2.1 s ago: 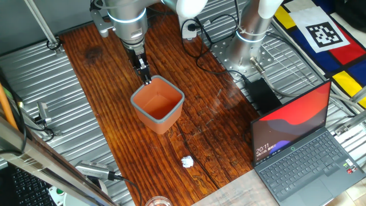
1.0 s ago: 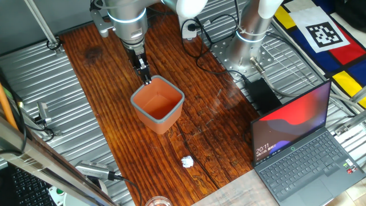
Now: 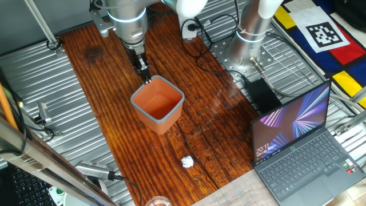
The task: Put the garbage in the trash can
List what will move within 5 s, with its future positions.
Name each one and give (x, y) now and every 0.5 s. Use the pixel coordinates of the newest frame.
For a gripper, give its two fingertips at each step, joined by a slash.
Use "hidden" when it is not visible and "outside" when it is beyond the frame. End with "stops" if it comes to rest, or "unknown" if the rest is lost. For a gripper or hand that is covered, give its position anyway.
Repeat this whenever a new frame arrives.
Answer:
gripper: (146, 83)/(135, 65) (145, 80)/(137, 70) (142, 84)/(142, 84) (141, 87)/(141, 87) (140, 87)/(140, 87) (140, 87)/(140, 87) (140, 88)/(140, 88) (141, 87)/(141, 87) (148, 99)/(148, 99) (164, 122)/(164, 122) (174, 135)/(174, 135)

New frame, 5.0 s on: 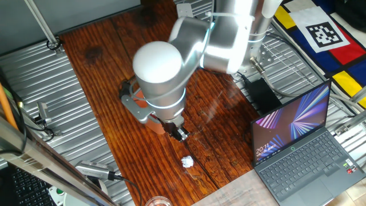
gripper: (174, 135)/(174, 135) (175, 135)/(175, 135) (175, 135)/(175, 135) (175, 135)/(175, 135) (178, 141)/(177, 140) (187, 153)/(179, 148) (190, 159)/(180, 152) (193, 164)/(181, 155) stops

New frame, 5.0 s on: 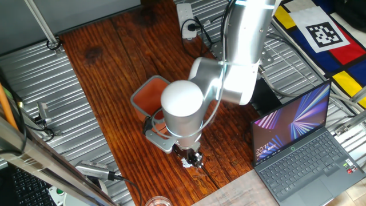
crumpled white paper ball: (188, 162) (188, 162) (188, 163) (187, 159) (186, 149) (187, 138) (188, 134) (188, 133) (187, 133) (183, 123) (180, 114)
gripper: (193, 164)/(181, 155) (193, 166)/(181, 157) (192, 166)/(181, 158) (188, 163)/(184, 160) (187, 153)/(183, 150) (189, 135)/(184, 133) (189, 134)/(184, 131) (190, 133)/(185, 130) (189, 134)/(185, 130) (188, 133)/(183, 129) (182, 116)/(177, 113)

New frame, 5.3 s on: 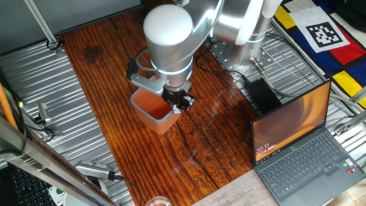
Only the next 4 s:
crumpled white paper ball: (178, 108) (178, 109) (176, 106) (171, 98) (166, 94) (158, 98) (158, 105) (161, 107) (161, 106)
gripper: (180, 108)/(174, 105) (180, 110)/(174, 107) (179, 110)/(175, 107) (174, 103)/(170, 99) (166, 94)/(162, 91) (165, 98)/(159, 95) (172, 99)/(156, 91) (178, 103)/(163, 93) (185, 116)/(182, 113)

